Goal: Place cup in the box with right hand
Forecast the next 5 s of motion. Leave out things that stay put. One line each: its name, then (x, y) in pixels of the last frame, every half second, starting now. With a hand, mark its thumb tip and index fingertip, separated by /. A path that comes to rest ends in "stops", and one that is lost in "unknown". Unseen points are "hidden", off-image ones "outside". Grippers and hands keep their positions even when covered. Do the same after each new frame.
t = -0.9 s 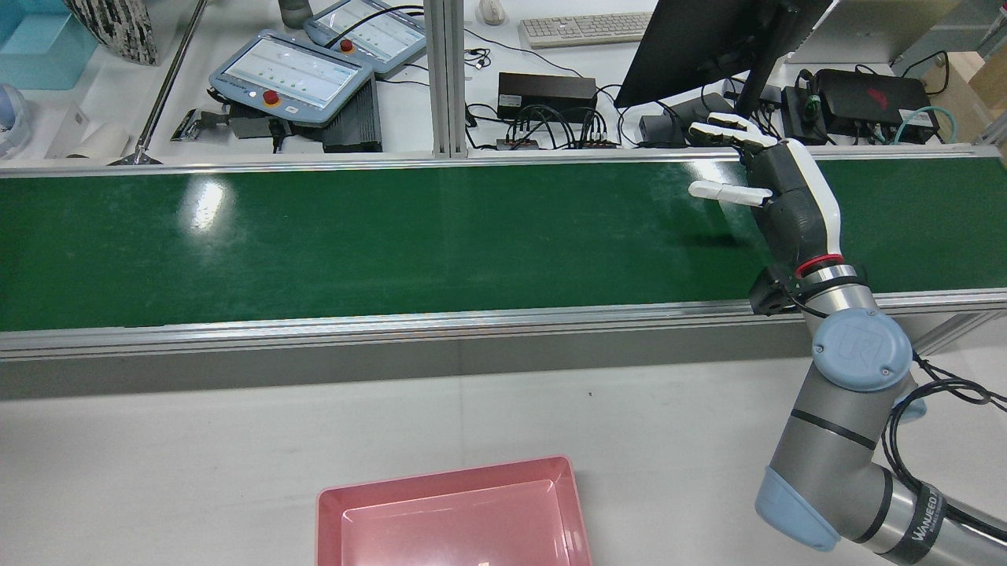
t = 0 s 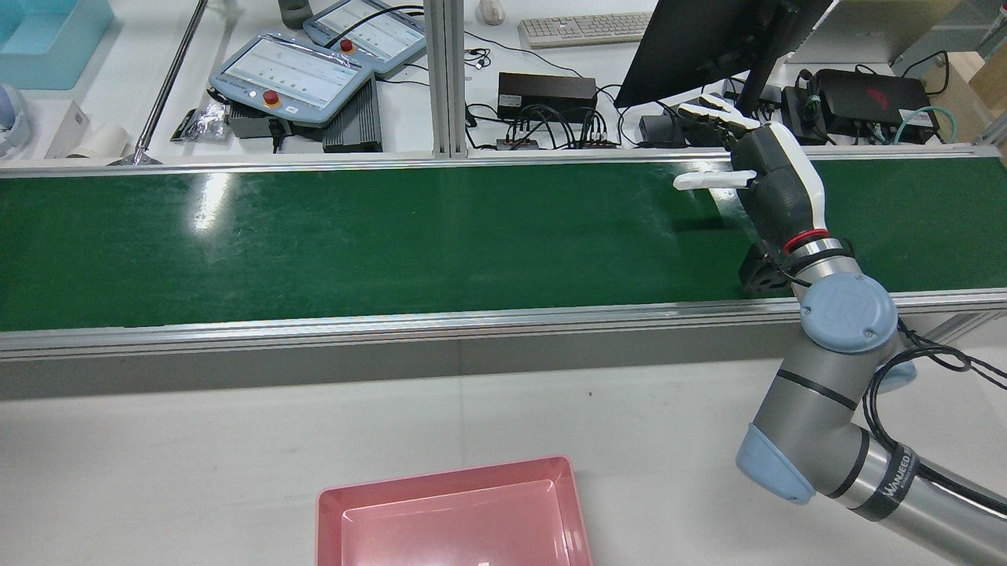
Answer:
blue plastic cup: hidden (3, 211) (34, 204) (101, 199) (175, 196) (251, 194) (327, 192) (404, 190) (480, 188) (551, 186) (619, 182)
right robot hand: (677, 182)/(678, 107) (658, 182)/(662, 107) (643, 199)/(645, 122) (635, 205)/(636, 132) (627, 202)/(630, 133) (620, 200)/(623, 135) (615, 198)/(619, 134) (611, 196)/(616, 133) (607, 194)/(613, 132) (603, 204)/(606, 136) (600, 206)/(604, 138)

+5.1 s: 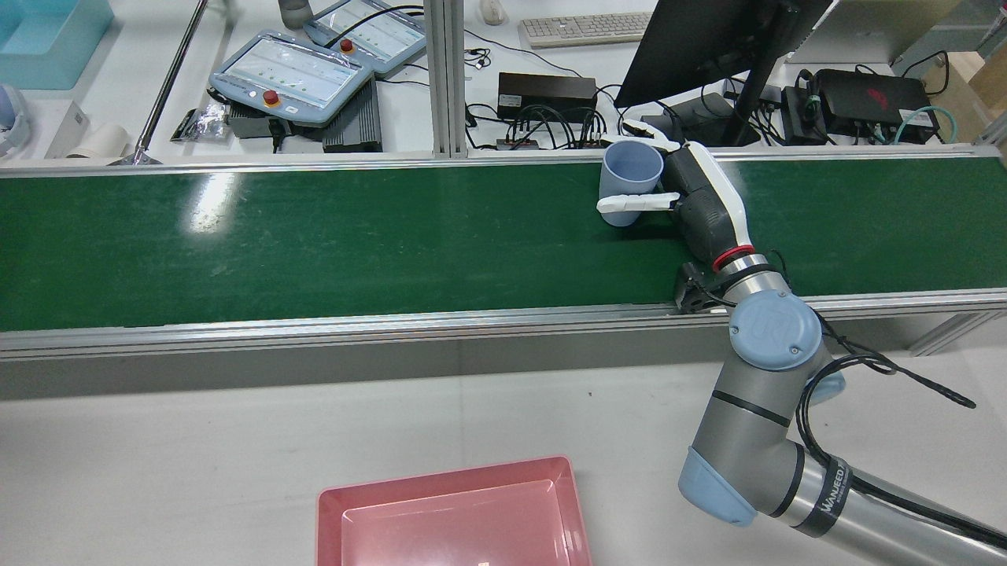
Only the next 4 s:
blue plastic cup: (631, 181) (655, 172) (664, 153) (590, 218) (464, 423) (387, 561) hidden hidden hidden
right robot hand: (599, 206)/(604, 138) (617, 194)/(625, 139) (629, 181)/(623, 126) (559, 285)/(532, 192) (459, 491)/(415, 377) (469, 551)/(407, 407) (542, 444)/(493, 286) (709, 249)/(671, 157) (817, 160)/(779, 82)

